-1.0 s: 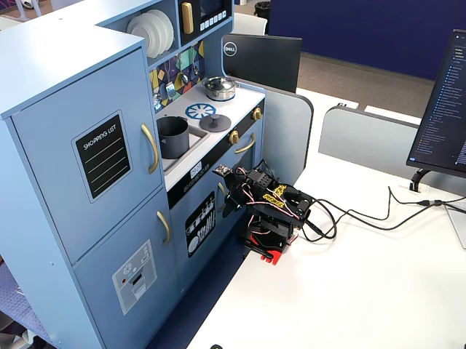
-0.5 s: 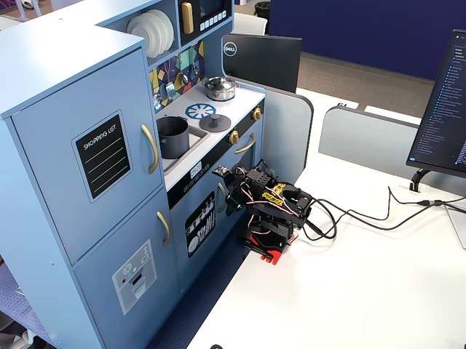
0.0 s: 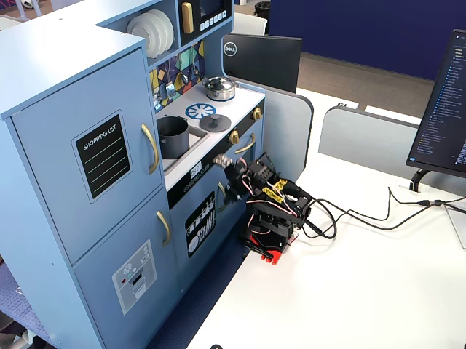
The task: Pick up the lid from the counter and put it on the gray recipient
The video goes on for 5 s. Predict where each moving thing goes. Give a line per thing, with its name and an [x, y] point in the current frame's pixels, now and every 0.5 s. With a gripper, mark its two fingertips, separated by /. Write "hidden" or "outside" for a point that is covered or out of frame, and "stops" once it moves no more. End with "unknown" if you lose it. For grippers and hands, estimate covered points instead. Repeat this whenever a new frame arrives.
gray round lid: [215, 123] [215, 123] [215, 123] [215, 123] [215, 123] [215, 123] [214, 119] [213, 114] [202, 114] [185, 118] [172, 121]
black robot gripper: [224, 204]/[226, 202] [219, 148]/[228, 144] [213, 124]/[230, 119] [210, 123]/[225, 118] [208, 122]/[221, 118] [207, 122]/[218, 118] [207, 117]/[216, 114] [207, 111]/[215, 108] [197, 111]/[205, 107] [182, 115]/[188, 110] [168, 119]/[175, 113]

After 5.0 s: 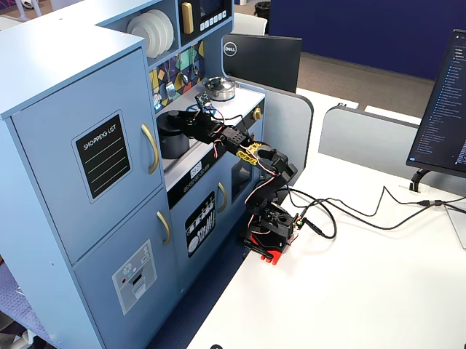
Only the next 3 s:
black robot gripper: [168, 119]/[175, 113] [165, 121]/[173, 115] [162, 122]/[173, 116] [166, 129]/[178, 119] [197, 154]/[205, 147] [219, 195]/[222, 192] [225, 214]/[227, 212]

